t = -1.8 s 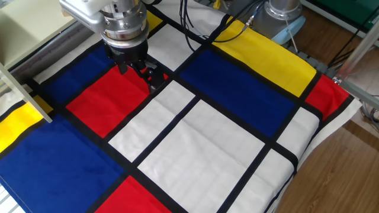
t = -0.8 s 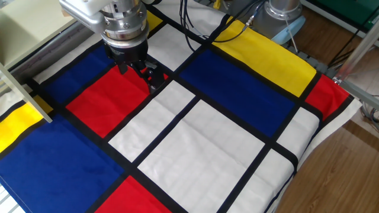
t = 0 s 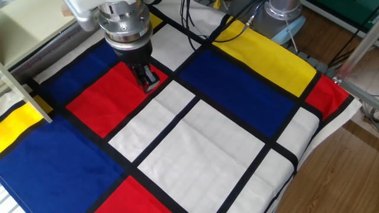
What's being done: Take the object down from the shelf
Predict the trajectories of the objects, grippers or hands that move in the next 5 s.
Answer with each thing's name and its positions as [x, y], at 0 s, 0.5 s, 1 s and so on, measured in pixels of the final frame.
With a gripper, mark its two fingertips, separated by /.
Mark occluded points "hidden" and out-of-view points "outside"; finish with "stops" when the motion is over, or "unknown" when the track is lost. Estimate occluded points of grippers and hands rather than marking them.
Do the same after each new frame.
black two-finger gripper: [144, 91]/[147, 93] [143, 91]/[147, 92] [143, 94]/[146, 95] [143, 89]/[146, 90] [146, 77]/[149, 78] [147, 72]/[150, 73] [148, 71]/[151, 72] [148, 71]/[151, 72] [149, 72]/[152, 73] [148, 75]/[151, 76] [145, 62]/[148, 63]

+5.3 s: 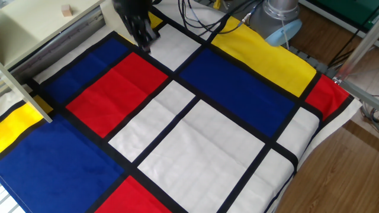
black two-finger gripper: [144, 51]/[147, 53] [138, 35]/[141, 36] [136, 23]/[139, 24] [134, 19]/[137, 20] [128, 16]/[131, 17] [117, 8]/[120, 9] [106, 0]/[109, 1] outside outside outside outside

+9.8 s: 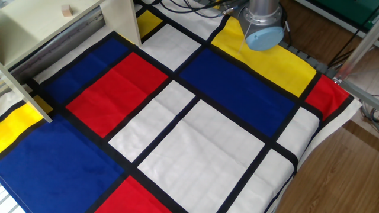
black two-finger gripper: outside outside outside outside outside outside outside [46, 3]/[55, 7] [48, 3]/[60, 9] [50, 2]/[64, 9] [53, 1]/[69, 8]

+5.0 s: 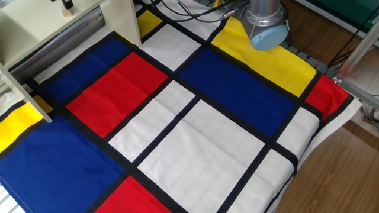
small wooden cube: [67, 11] [67, 11] [66, 10] [67, 7] [79, 2] stops
black two-finger gripper: [53, 1]/[69, 8] [57, 2]/[72, 9] [57, 7]/[71, 14] [58, 12]/[68, 16] [56, 17]/[61, 18] [55, 15]/[60, 17] [53, 7]/[65, 12] [57, 4]/[69, 10] [63, 2]/[74, 10] [68, 4]/[77, 9] [69, 4]/[77, 8]

